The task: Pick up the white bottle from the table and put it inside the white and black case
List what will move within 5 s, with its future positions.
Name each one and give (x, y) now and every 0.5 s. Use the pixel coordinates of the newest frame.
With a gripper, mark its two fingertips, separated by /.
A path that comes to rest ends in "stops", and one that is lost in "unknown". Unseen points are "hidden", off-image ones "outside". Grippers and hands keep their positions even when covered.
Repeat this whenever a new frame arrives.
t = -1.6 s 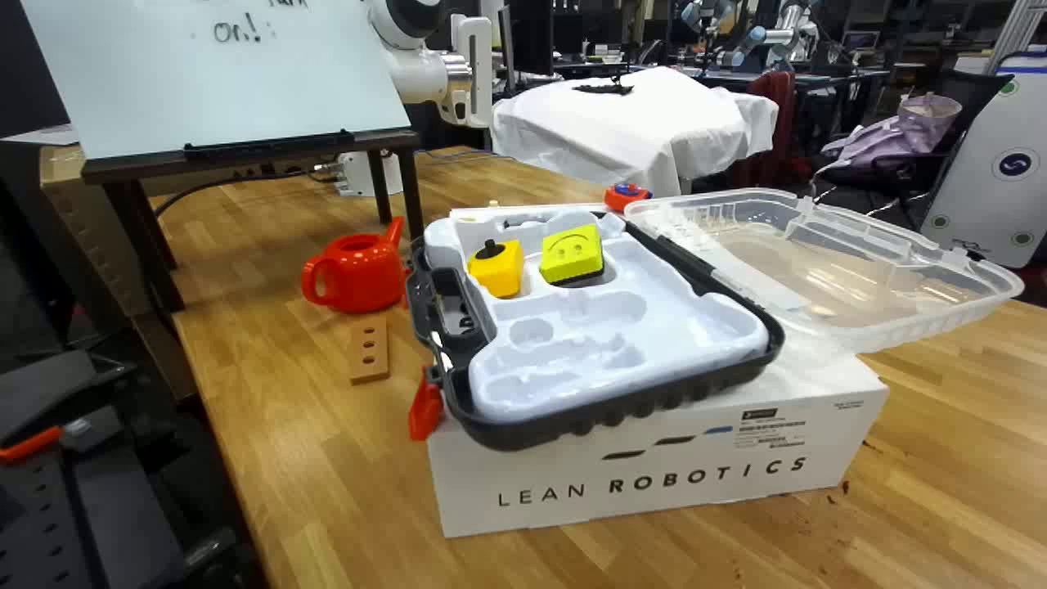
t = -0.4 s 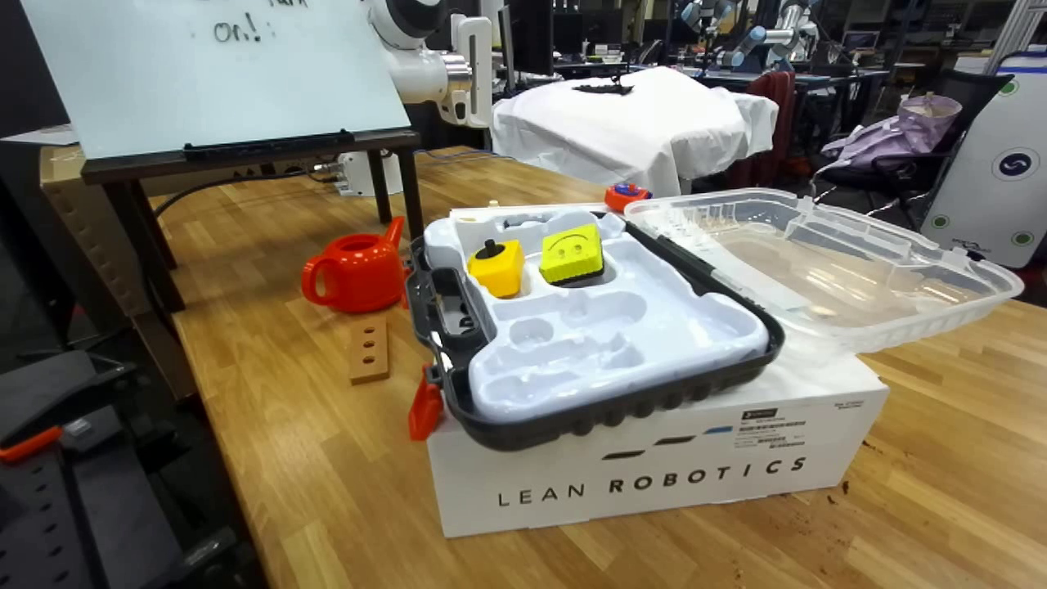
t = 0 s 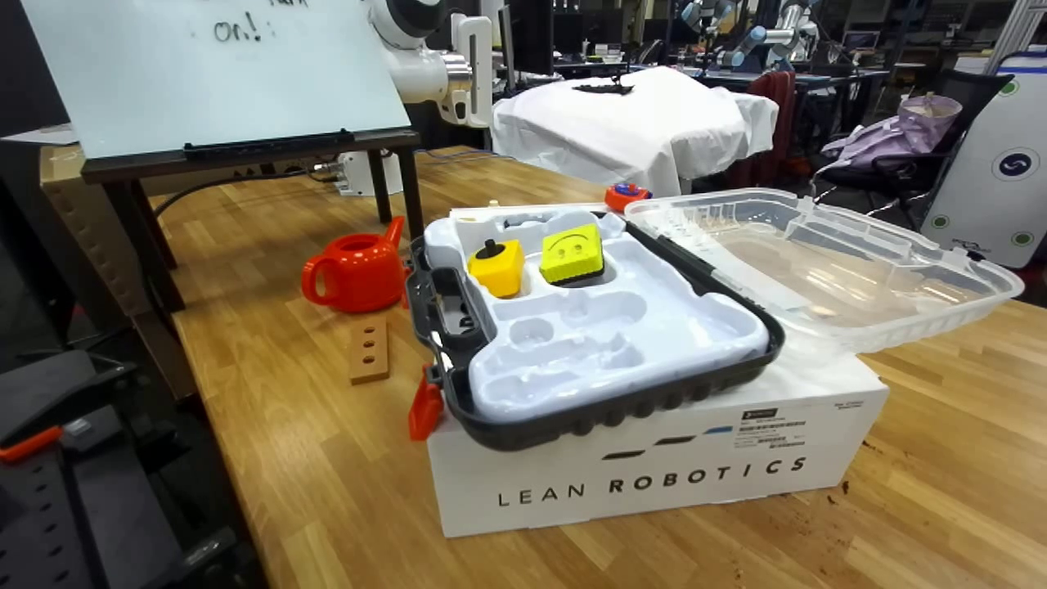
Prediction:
gripper: outside outside outside outside outside outside outside outside (456, 8)/(396, 14) (456, 10)/(395, 16) (472, 55)/(411, 58)

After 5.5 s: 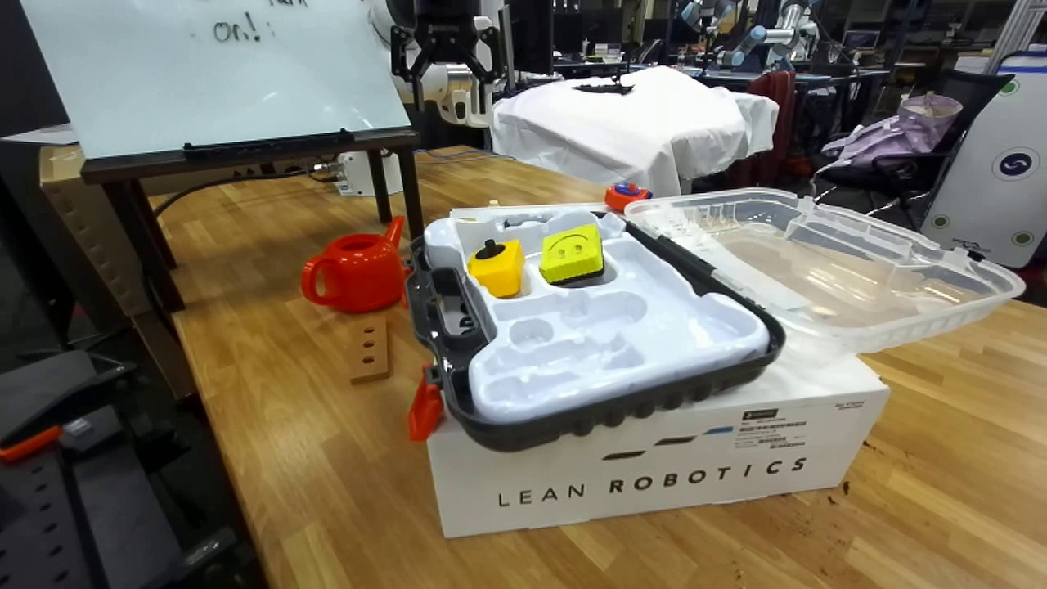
white bottle: (494, 232) (494, 232) (494, 232) (494, 232) (494, 232) (494, 232) (494, 232) (494, 232) (496, 226) (500, 209) (515, 184)
gripper: (482, 113)/(424, 112) (485, 112)/(427, 111) (488, 124)/(432, 125) (506, 175)/(452, 177) (517, 198)/(466, 198) (521, 208)/(470, 207) (517, 216)/(465, 214) (515, 222)/(464, 219) (510, 226)/(472, 223) (502, 227)/(485, 226) (526, 192)/(508, 192)

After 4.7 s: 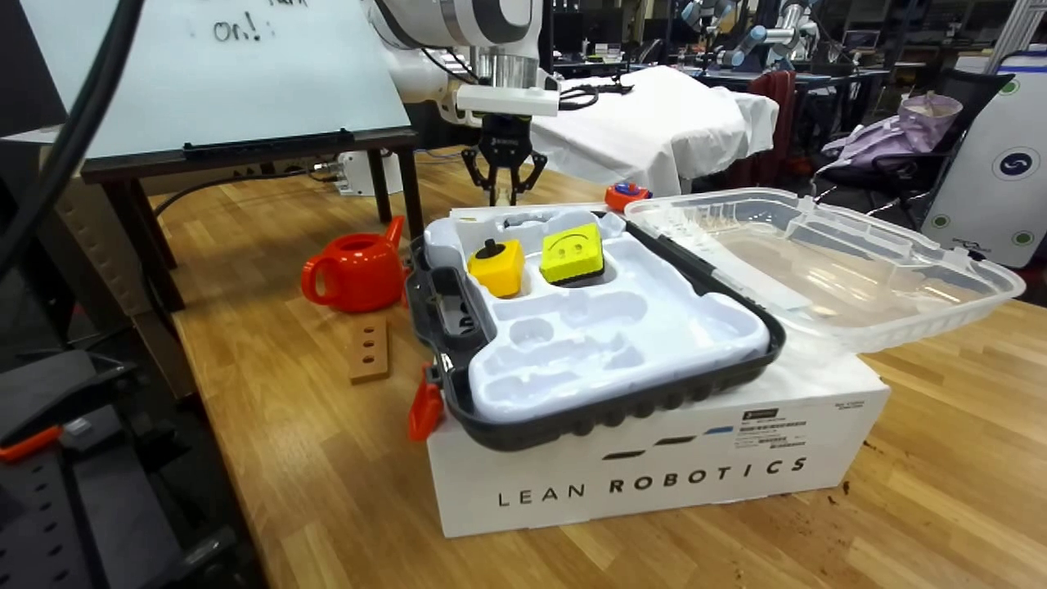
white bottle: (502, 201) (527, 169) (556, 134) (578, 122) (566, 130) (547, 140) (551, 153) (555, 163) (559, 176) (559, 184) (556, 185)
gripper: (512, 216)/(494, 215) (534, 171)/(516, 171) (570, 123)/(551, 124) (590, 108)/(571, 112) (568, 119)/(550, 123) (541, 124)/(526, 126) (552, 140)/(537, 139) (551, 147)/(538, 144) (558, 163)/(546, 158) (556, 168)/(546, 161) (552, 171)/(542, 163)

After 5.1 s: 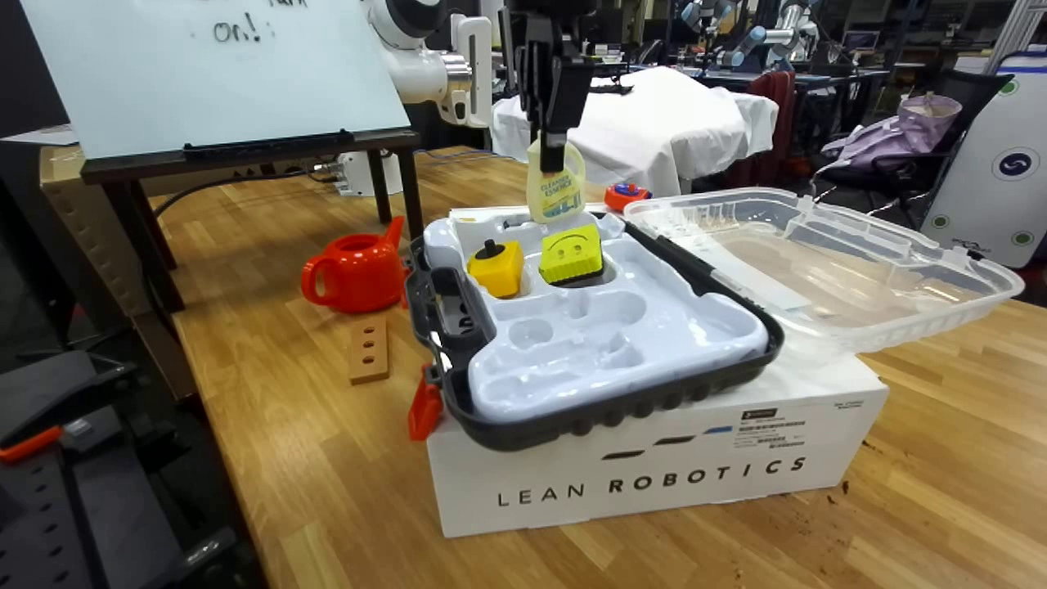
white bottle: (556, 185) (551, 183) (545, 177) (542, 176) (539, 175) (534, 178) (546, 191) (557, 201) (562, 208) (566, 215) (576, 209)
gripper: (552, 170)/(542, 162) (546, 170)/(536, 162) (541, 166)/(532, 157) (535, 165)/(526, 156) (535, 166)/(526, 157) (529, 170)/(520, 161) (542, 181)/(533, 171) (554, 189)/(544, 180) (559, 210)/(548, 201) (567, 200)/(547, 181) (568, 128)/(533, 107)

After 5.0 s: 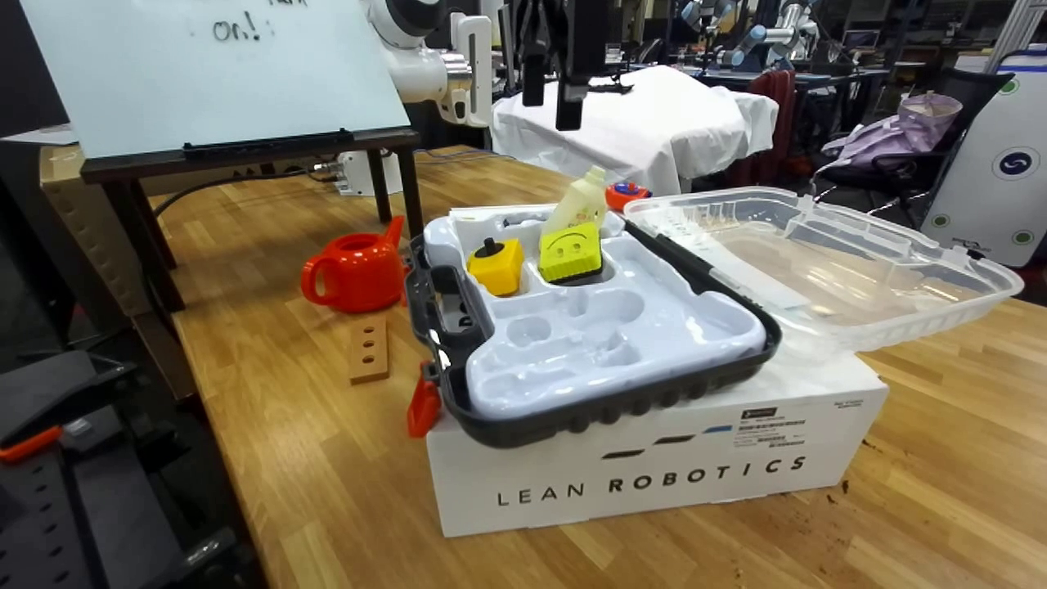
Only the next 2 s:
gripper: (568, 128)/(533, 107) (456, 83)/(425, 67) (380, 107)/(353, 87) (334, 146)/(306, 115) (333, 146)/(305, 115)

